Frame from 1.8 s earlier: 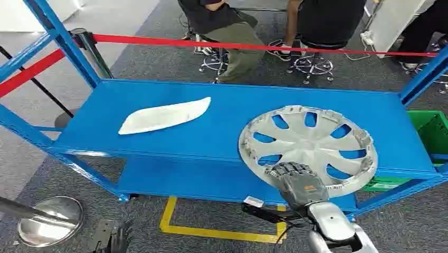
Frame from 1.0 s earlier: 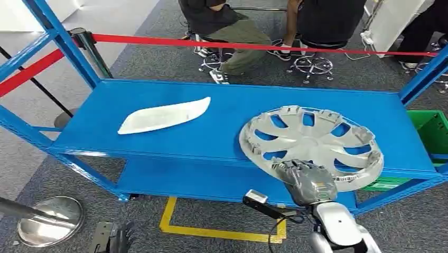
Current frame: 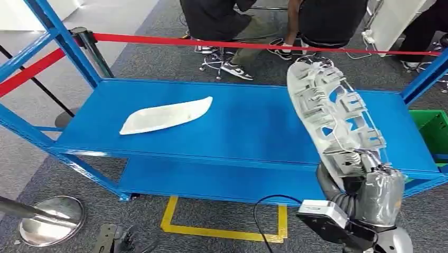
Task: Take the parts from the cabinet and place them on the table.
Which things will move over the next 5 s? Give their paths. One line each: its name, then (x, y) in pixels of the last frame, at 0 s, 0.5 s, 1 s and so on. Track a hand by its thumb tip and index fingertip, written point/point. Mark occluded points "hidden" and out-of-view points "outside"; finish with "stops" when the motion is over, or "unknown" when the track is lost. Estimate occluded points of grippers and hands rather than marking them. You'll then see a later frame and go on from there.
silver wheel hubcap: (336, 126) (352, 141) (359, 151) (379, 161) (392, 159) (402, 158) (419, 159) (429, 164) (436, 175) (441, 185) hidden
left robot hand: (157, 243)/(134, 227) (153, 248)/(132, 233) (140, 252)/(127, 241) (146, 252)/(132, 245) (148, 252)/(134, 245) (150, 252)/(136, 243) (151, 252)/(137, 243) (151, 252)/(137, 244) (153, 252)/(139, 246) (154, 252)/(140, 248) outside
right robot hand: (322, 166)/(348, 154) (351, 179)/(378, 171) (355, 184)/(384, 176) (375, 192)/(406, 189) (384, 189)/(416, 187) (401, 194)/(430, 191) (419, 197)/(443, 194) (432, 202)/(447, 199) outside outside outside

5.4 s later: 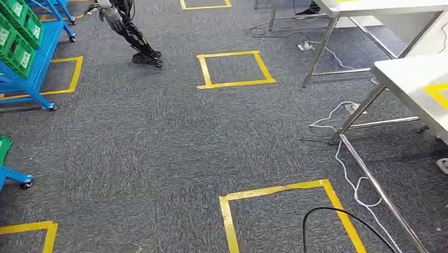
silver wheel hubcap: hidden hidden hidden hidden (444, 193) (442, 179) (440, 150) (440, 136) (387, 148) (334, 159) (317, 166)
left robot hand: outside outside outside outside (182, 220)/(160, 202) (183, 210)/(158, 192) (171, 196)/(145, 180) (155, 175)/(130, 161) (156, 187)/(132, 175) (158, 199)/(133, 189) (159, 207)/(135, 198)
right robot hand: outside outside outside outside outside outside (428, 192)/(447, 182) (423, 186)/(445, 176) (371, 190)/(381, 179) (319, 193)/(317, 183) (300, 193)/(292, 181)

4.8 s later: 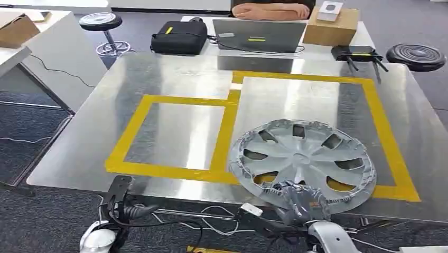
silver wheel hubcap: (302, 166) (339, 165) (379, 159) (373, 154) (359, 147) (319, 140) (300, 137) (297, 137) (291, 135) (285, 131) (302, 130)
left robot hand: (158, 207)/(134, 198) (161, 208)/(136, 199) (132, 203)/(112, 191) (132, 200)/(111, 190) (131, 200)/(110, 190) (131, 199)/(110, 190) (132, 199)/(111, 190) (133, 200)/(111, 191) (131, 199)/(106, 190) (128, 197)/(98, 188) (136, 191)/(118, 178)
right robot hand: (288, 196)/(279, 185) (318, 190)/(313, 176) (349, 178)/(348, 165) (343, 171)/(336, 158) (328, 166)/(316, 153) (294, 162)/(282, 150) (276, 161)/(265, 147) (268, 161)/(269, 137) (249, 174)/(260, 140) (224, 196)/(243, 151) (270, 185)/(293, 161)

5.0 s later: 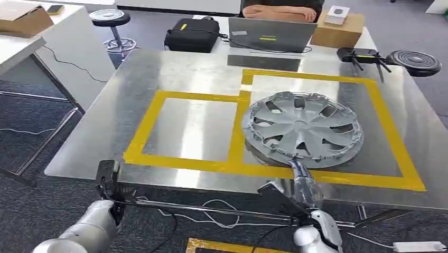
silver wheel hubcap: (302, 130) (366, 143) (424, 153) hidden hidden hidden hidden hidden hidden hidden hidden
left robot hand: (136, 191)/(118, 178) (134, 175)/(114, 175) (137, 171)/(115, 173) (136, 177)/(115, 178) (135, 182)/(114, 183) (135, 183)/(114, 185) (130, 182)/(109, 185) (133, 184)/(113, 187) (125, 182)/(105, 184) (130, 185)/(110, 187) (127, 188)/(106, 188)
right robot hand: (270, 185)/(293, 161) (322, 183)/(349, 173) (339, 195)/(369, 191) (329, 214)/(359, 210) (319, 233)/(348, 228) (314, 241)/(344, 235) (313, 239)/(342, 232) (311, 238)/(341, 230) (308, 236)/(335, 229) (309, 238)/(339, 231) (308, 238)/(337, 232)

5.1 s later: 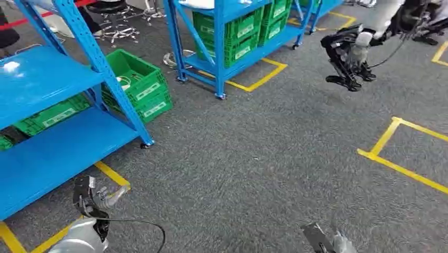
left robot hand: (127, 188)/(105, 188) (96, 208)/(73, 207) (97, 217)/(69, 210) (100, 216)/(71, 207) (100, 217)/(69, 207) (99, 219)/(69, 209) (98, 222)/(66, 212) (98, 224)/(66, 215) (101, 226)/(67, 218) (103, 224)/(69, 216) (105, 224)/(71, 216)
right robot hand: (308, 238)/(337, 232) (344, 236)/(372, 229) (336, 235)/(362, 222) (333, 235)/(361, 221) (330, 235)/(359, 222) (326, 234)/(355, 218) (323, 234)/(352, 218) (321, 236)/(350, 220) (317, 237)/(347, 222) (319, 238)/(345, 223) (320, 237)/(340, 222)

